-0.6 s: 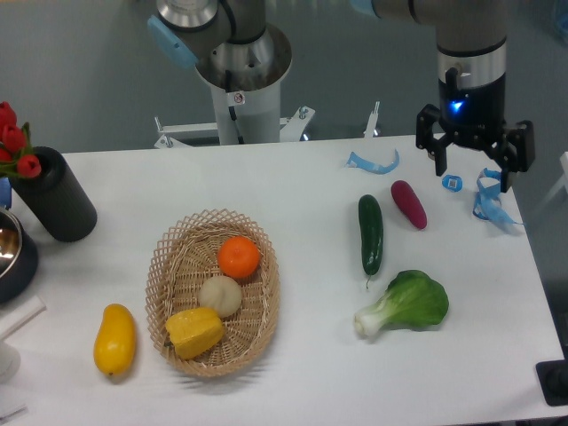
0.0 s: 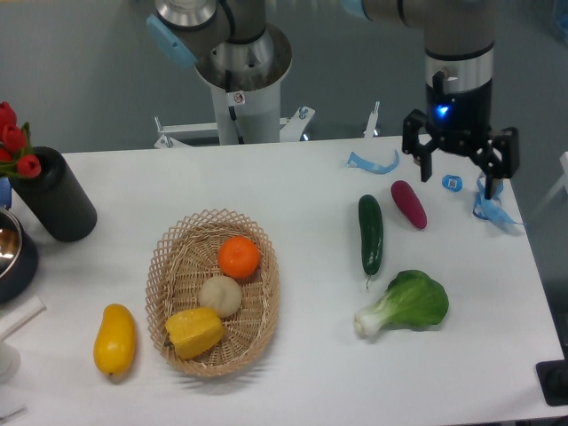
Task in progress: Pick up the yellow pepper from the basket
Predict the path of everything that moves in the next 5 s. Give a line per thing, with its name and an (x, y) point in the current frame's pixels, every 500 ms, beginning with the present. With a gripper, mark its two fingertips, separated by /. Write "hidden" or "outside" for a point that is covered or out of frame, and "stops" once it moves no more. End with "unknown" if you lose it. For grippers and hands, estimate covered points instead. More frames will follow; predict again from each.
gripper: (491, 194)/(433, 178) (439, 218)/(380, 204) (377, 262)/(321, 245) (288, 309)/(244, 279) (232, 322)/(197, 287) (209, 323)/(178, 288) (211, 333)/(180, 297) (211, 340)/(181, 304) (211, 345)/(183, 311) (210, 338)/(193, 319) (208, 335)/(195, 320)

